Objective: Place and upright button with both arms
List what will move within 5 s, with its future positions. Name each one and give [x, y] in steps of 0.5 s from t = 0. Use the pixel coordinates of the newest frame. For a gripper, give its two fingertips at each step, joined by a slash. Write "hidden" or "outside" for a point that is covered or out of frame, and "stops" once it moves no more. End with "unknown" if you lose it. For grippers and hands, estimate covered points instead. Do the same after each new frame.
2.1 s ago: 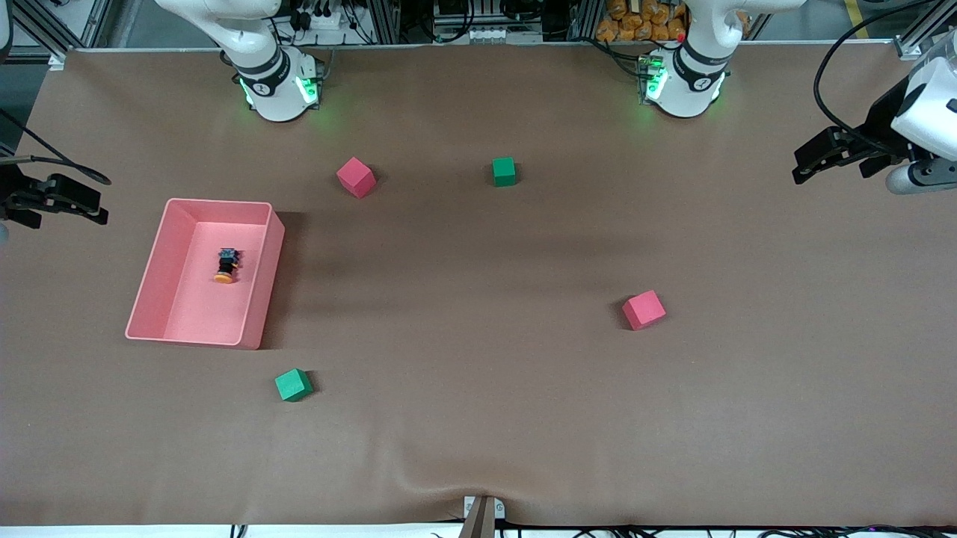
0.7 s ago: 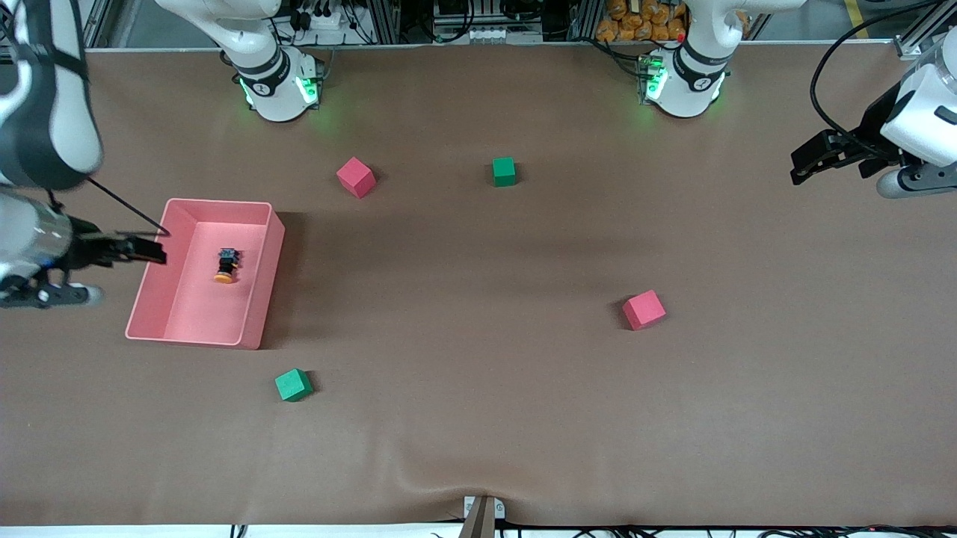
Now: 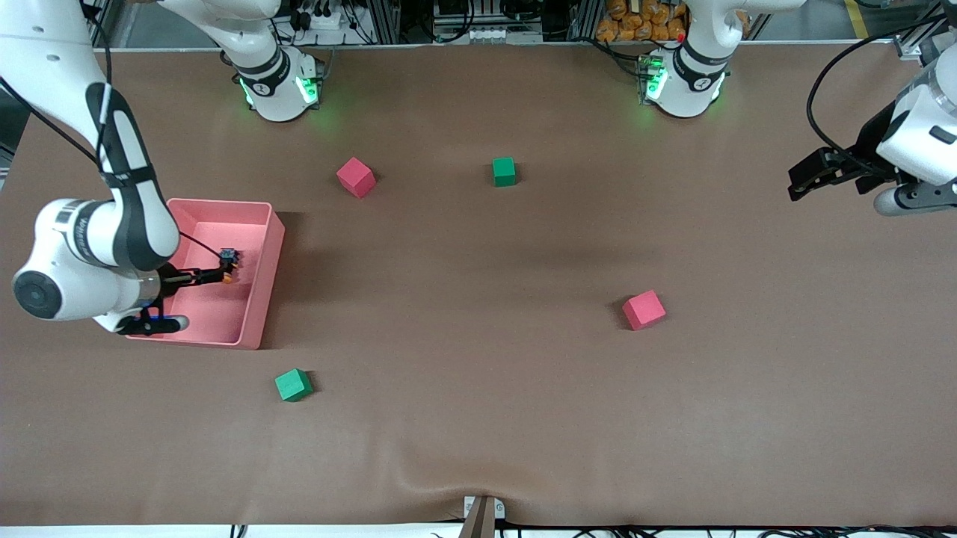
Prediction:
orange-capped black push button: [227, 266] [227, 266] [227, 266] [227, 266] [227, 266] [229, 267] [234, 273] [239, 278] [302, 269] [417, 253] [457, 262]
robot's left gripper: [796, 195]/[859, 187] [797, 197]/[860, 190] [798, 198]/[861, 190] [798, 198]/[861, 190] [799, 198]/[862, 190] [800, 198]/[863, 190] [801, 199]/[864, 190] [802, 198]/[865, 190] [801, 199]/[864, 191] [787, 214]/[848, 206] [751, 243]/[809, 238]
robot's right gripper: [179, 276]/[218, 274] [203, 273]/[239, 271] [199, 264]/[234, 264] [203, 260]/[238, 260] [209, 256]/[244, 255] [220, 255]/[236, 254] [220, 260]/[235, 259] [184, 280]/[204, 277] [304, 264]/[325, 258] [418, 239]/[437, 237] [454, 250]/[471, 248]

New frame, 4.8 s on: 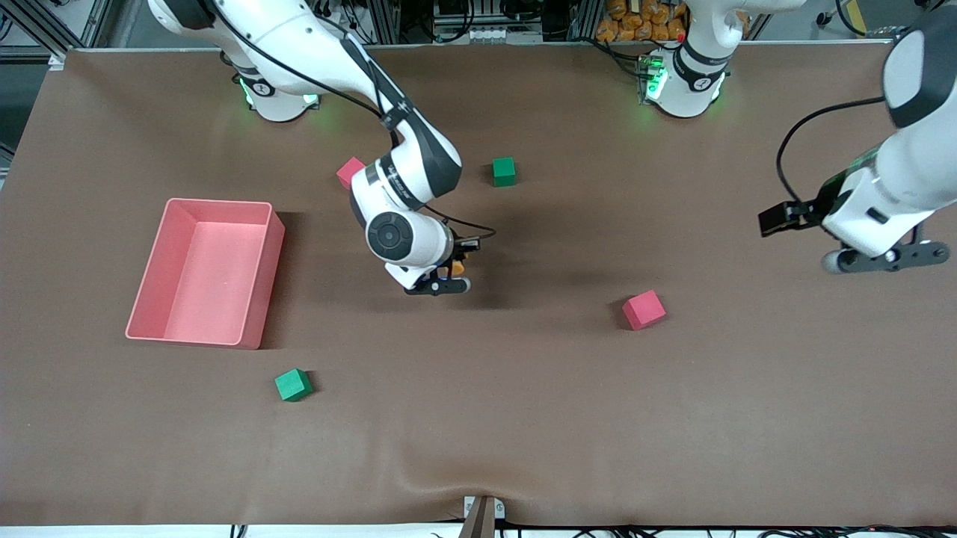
robot's left gripper: [766, 232]/[825, 226] [729, 263]/[784, 259] [691, 275]/[743, 273] [635, 275]/[683, 272] [569, 273]/[614, 269] [502, 266]/[536, 264] [458, 265]/[494, 264] [448, 270]/[482, 269] [446, 264]/[475, 264] stops
robot's right gripper: [451, 248]/[468, 246] [450, 253]/[467, 253] [450, 259]/[468, 259] [446, 271]/[482, 271] [409, 283]/[453, 281] [288, 241]/[342, 236] [195, 231]/[253, 224] [112, 226]/[172, 215] [16, 227]/[84, 216] [20, 226]/[88, 215] [35, 217]/[100, 205]

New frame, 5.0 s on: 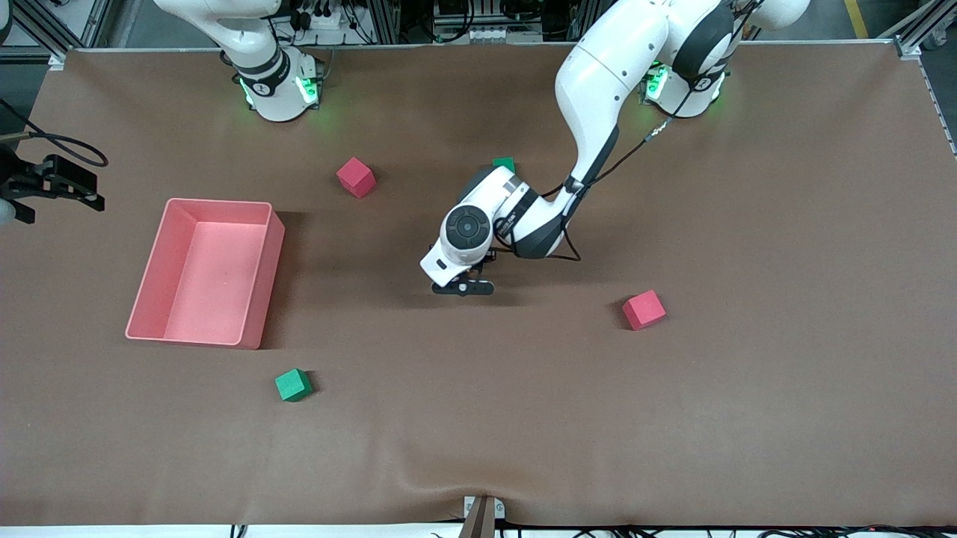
orange-capped black push button: hidden hidden [450, 329] [446, 344] [448, 342] [453, 333] [459, 324] [465, 315] [466, 312] stops
robot's left gripper: [448, 260]/[472, 260] [449, 261]/[465, 261] [441, 299]/[459, 299] [431, 337]/[450, 336] [431, 337]/[450, 334] [447, 332]/[464, 327] [454, 321]/[470, 316] [457, 321]/[473, 316] [461, 318]/[477, 313] [449, 310]/[476, 302] [427, 290]/[463, 276]
robot's right gripper: [35, 217]/[100, 205] [38, 220]/[103, 208] [55, 222]/[115, 211] [87, 224]/[141, 211] [73, 223]/[129, 211] [46, 221]/[105, 210] [37, 220]/[98, 210] [34, 220]/[96, 210] stops

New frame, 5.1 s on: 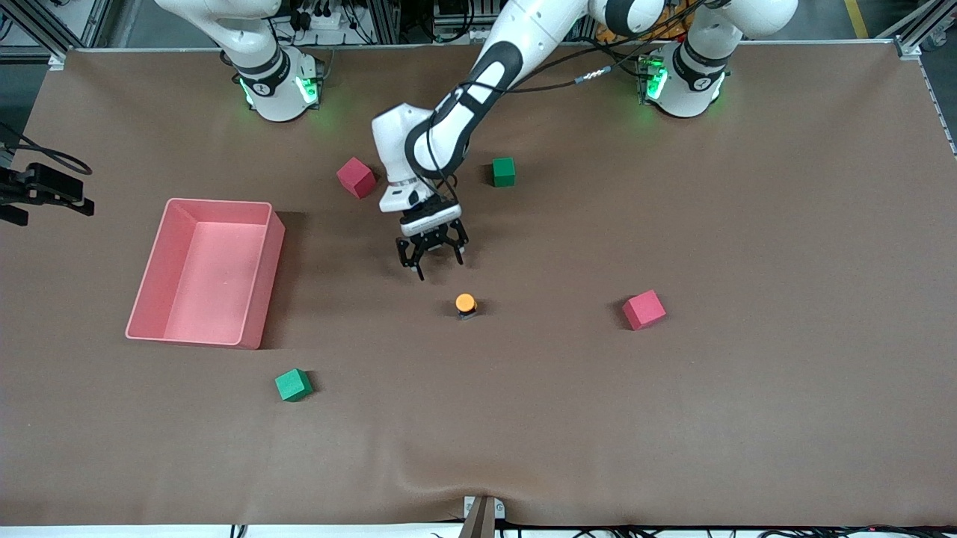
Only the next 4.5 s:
robot's left gripper: [423, 281]/[459, 266] [419, 259]/[457, 238] [509, 263]/[552, 231] [645, 308]/[689, 269] [790, 308]/[839, 273] [856, 255]/[913, 231] [835, 208]/[893, 190] [821, 185]/[885, 176] [834, 182]/[899, 173] [835, 181]/[900, 172]
robot's right gripper: [28, 219]/[90, 210] [30, 219]/[92, 209] [37, 220]/[98, 209] [48, 223]/[111, 209] [21, 219]/[85, 208] [16, 205]/[80, 203] [17, 202]/[81, 201] [18, 200]/[81, 201] stops

